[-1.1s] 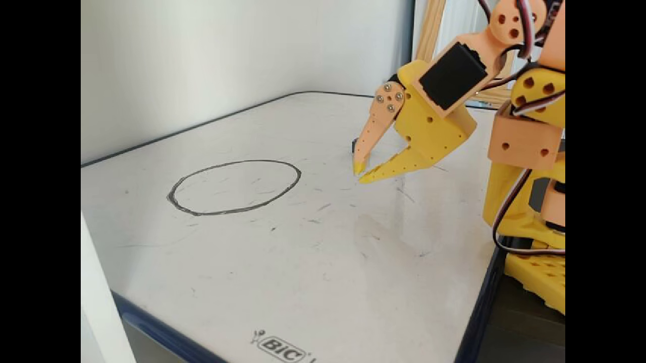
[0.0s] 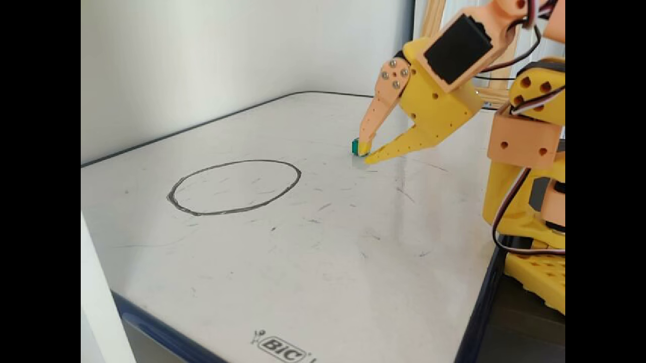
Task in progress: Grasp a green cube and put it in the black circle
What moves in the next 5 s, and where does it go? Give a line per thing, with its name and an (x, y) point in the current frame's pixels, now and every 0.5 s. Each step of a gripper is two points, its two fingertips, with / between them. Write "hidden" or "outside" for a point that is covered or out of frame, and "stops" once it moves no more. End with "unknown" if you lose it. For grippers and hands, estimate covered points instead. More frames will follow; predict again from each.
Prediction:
green cube: (361, 146) (361, 146) (361, 146) (361, 146) (361, 146) (361, 146) (361, 146) (367, 154) (362, 163) (352, 165) (353, 166)
gripper: (362, 155)/(362, 155) (366, 66)/(357, 58) (362, 82)/(346, 78) (373, 116)/(356, 115) (372, 133)/(356, 133) (372, 133)/(356, 133) (371, 139)/(354, 139) (370, 147)/(354, 148) (366, 141)/(365, 141) (363, 122)/(347, 124) (376, 149)/(360, 154)

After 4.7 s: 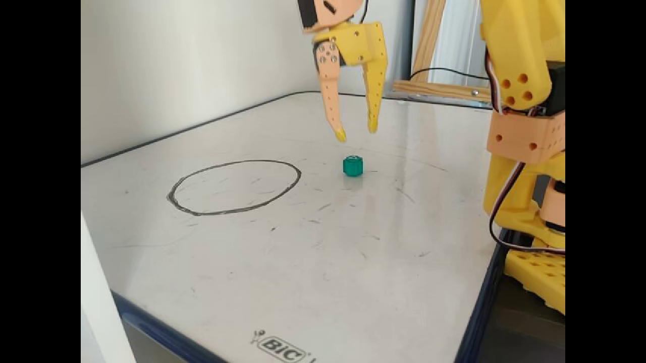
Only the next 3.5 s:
green cube: (352, 165) (354, 166) (354, 167) (353, 167) (353, 167) (351, 166) (350, 166) (282, 158)
gripper: (368, 134)/(352, 137) (376, 151)/(361, 156) (362, 146)/(347, 150) (367, 157)/(351, 161) (364, 171)/(348, 174) (362, 168)/(346, 171) (360, 163)/(352, 165) (301, 127)/(291, 128)

